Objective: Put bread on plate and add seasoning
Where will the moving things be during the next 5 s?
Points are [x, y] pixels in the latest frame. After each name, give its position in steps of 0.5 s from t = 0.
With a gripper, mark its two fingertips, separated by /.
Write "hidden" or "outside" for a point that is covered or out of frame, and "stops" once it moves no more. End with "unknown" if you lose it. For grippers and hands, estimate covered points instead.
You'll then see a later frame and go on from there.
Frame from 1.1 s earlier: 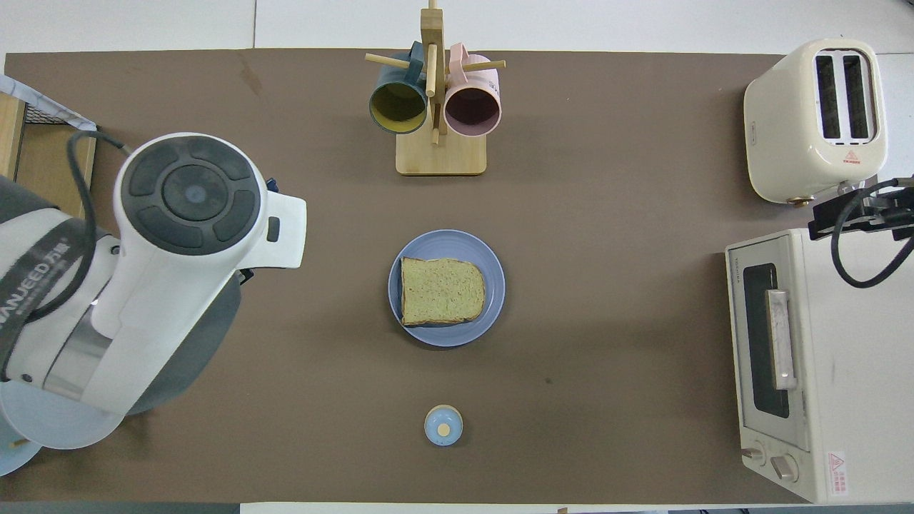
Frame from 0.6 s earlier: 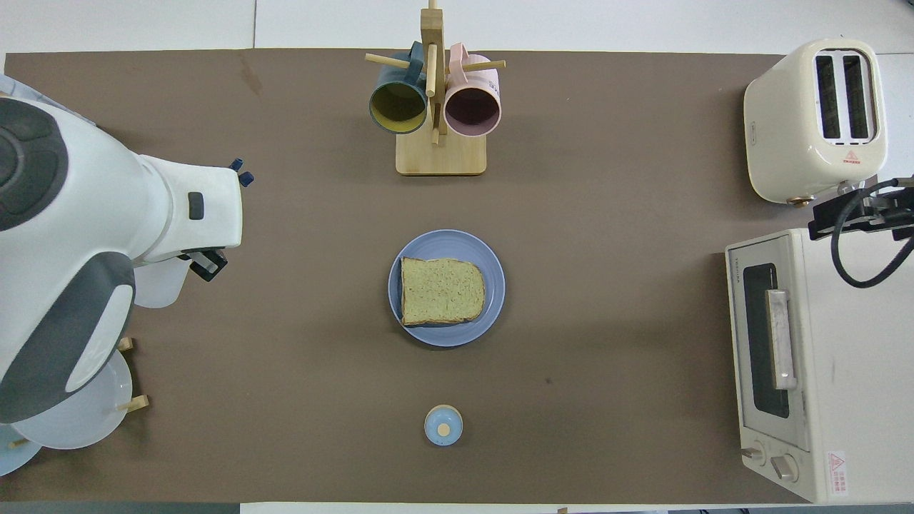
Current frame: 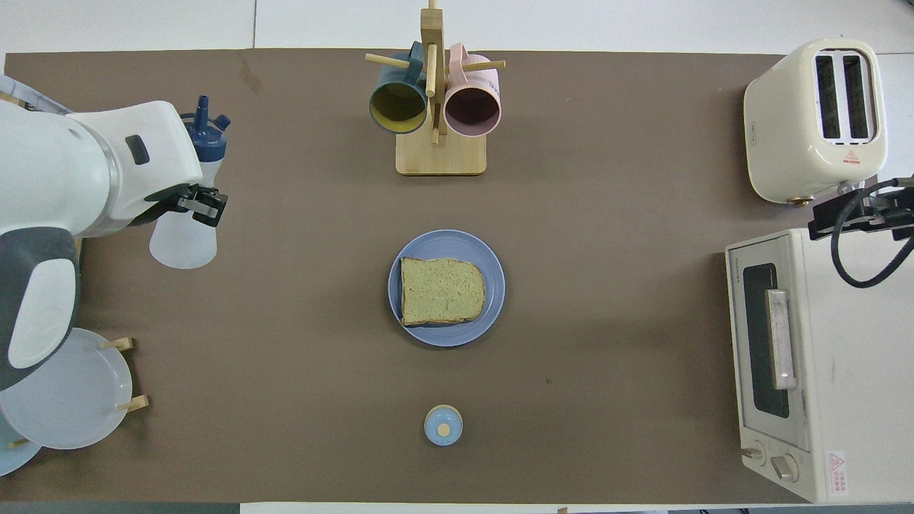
seasoning bottle with blue cap: [193, 193] [214, 159] [239, 152] [258, 153] [261, 157] [262, 155] [266, 143] [261, 146] stops
robot's left gripper: [209, 193]/[184, 182] [231, 156]/[207, 152] [252, 150]/[230, 148] [276, 147]/[257, 146] [268, 150]/[249, 148] [274, 153]/[256, 151] [276, 134]/[258, 131] [275, 139]/[233, 132] [279, 146]/[228, 138] [281, 156]/[232, 148] [275, 169]/[225, 161]

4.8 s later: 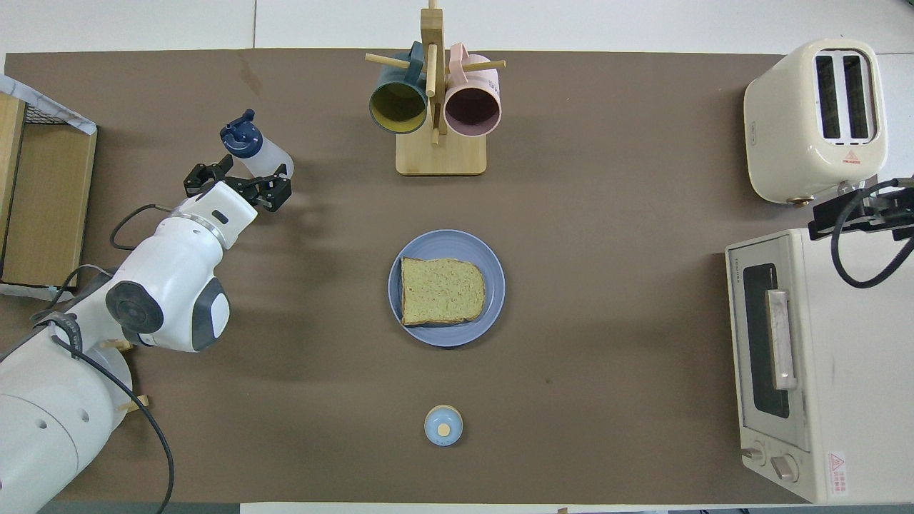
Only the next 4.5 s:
robot's left gripper: [279, 165]/[230, 157] [268, 184]/[218, 176] [262, 211]/[209, 202] [253, 223]/[198, 214] [232, 231]/[170, 222] [214, 224]/[149, 218] [181, 222]/[108, 217] [148, 251]/[67, 248] [132, 248]/[48, 245] [142, 229]/[63, 231]

